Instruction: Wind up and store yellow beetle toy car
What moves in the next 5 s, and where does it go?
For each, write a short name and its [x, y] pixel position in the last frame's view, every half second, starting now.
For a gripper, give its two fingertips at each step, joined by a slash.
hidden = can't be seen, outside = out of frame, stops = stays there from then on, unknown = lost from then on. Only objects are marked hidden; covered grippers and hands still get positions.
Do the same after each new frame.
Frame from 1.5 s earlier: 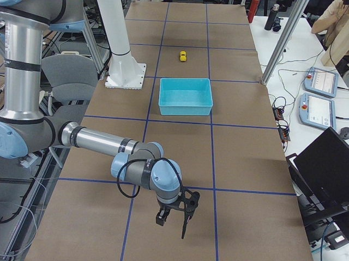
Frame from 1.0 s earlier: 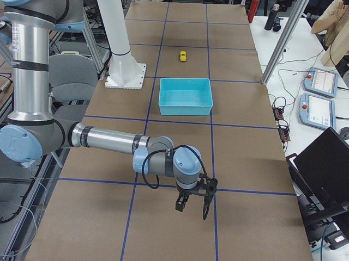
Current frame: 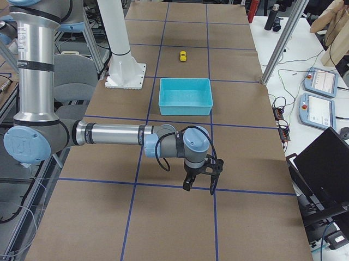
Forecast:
robot's left gripper: outside outside outside [209, 0]/[205, 4] [198, 15]/[190, 18] [190, 25]/[179, 27] [186, 33]/[174, 34] [185, 43]/[174, 43] [188, 52]/[177, 52] [189, 56]/[178, 56] [187, 58]/[176, 58]
robot's right gripper: [196, 170]/[189, 187] [195, 170]/[188, 187] [196, 169]/[189, 187] [193, 166]/[189, 184] [189, 165]/[188, 183] [188, 165]/[186, 182] stops

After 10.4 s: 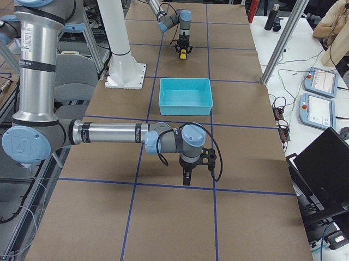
yellow beetle toy car: [183, 54] [183, 52] [183, 50] [182, 52] [181, 55] [179, 58] [177, 66] [175, 74] [173, 81] hidden hidden
robot's left gripper: [185, 59]/[180, 59] [185, 57]/[179, 57] [185, 55]/[179, 55] [184, 53]/[179, 52] [185, 49]/[178, 48] [186, 45]/[176, 44] [188, 42]/[178, 42] [190, 39]/[180, 38] [195, 28]/[186, 29] [197, 15]/[190, 17] [197, 4]/[192, 7]
robot's right gripper: [186, 165]/[185, 182] [186, 164]/[185, 182] [187, 164]/[186, 182] [187, 164]/[186, 181] [187, 163]/[186, 181] [187, 163]/[186, 181] [187, 163]/[187, 181] [188, 162]/[187, 180] [189, 155]/[189, 172] [194, 138]/[197, 154] [199, 110]/[206, 123]

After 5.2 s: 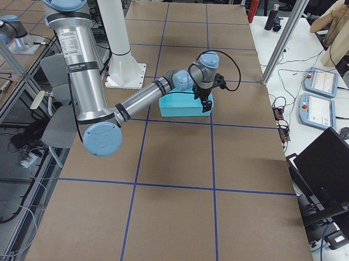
yellow beetle toy car: hidden hidden [173, 81] [173, 81] [173, 81] [173, 81] [173, 81] [174, 81] [174, 80] [174, 80] [174, 67]
robot's right gripper: [196, 101]/[204, 113] [190, 82]/[199, 91] [180, 68]/[191, 75] [174, 64]/[186, 68] [169, 67]/[182, 68] [166, 73]/[179, 73] [168, 76]/[180, 75] [169, 78]/[181, 78] [170, 80]/[180, 79] [172, 80]/[177, 79] [170, 65]/[177, 65]

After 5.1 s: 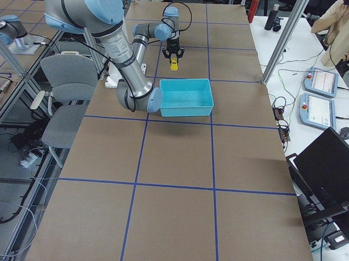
yellow beetle toy car: [174, 65] [181, 75] [183, 85] [185, 94] [186, 100] stops
robot's right gripper: [171, 64]/[177, 63] [178, 72]/[185, 72] [181, 92]/[187, 91] [182, 99]/[189, 98] [182, 99]/[188, 98] [180, 97]/[189, 97] [179, 92]/[193, 92] [183, 100]/[199, 104] [186, 127]/[200, 137] [171, 157]/[179, 175] [166, 168]/[166, 188]

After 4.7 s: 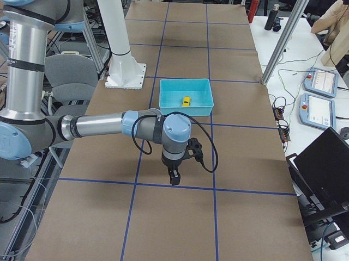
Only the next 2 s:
robot's right gripper: [167, 162]/[172, 182] [166, 170]/[166, 190] [169, 175]/[165, 195] [176, 175]/[171, 194] [186, 166]/[184, 184]

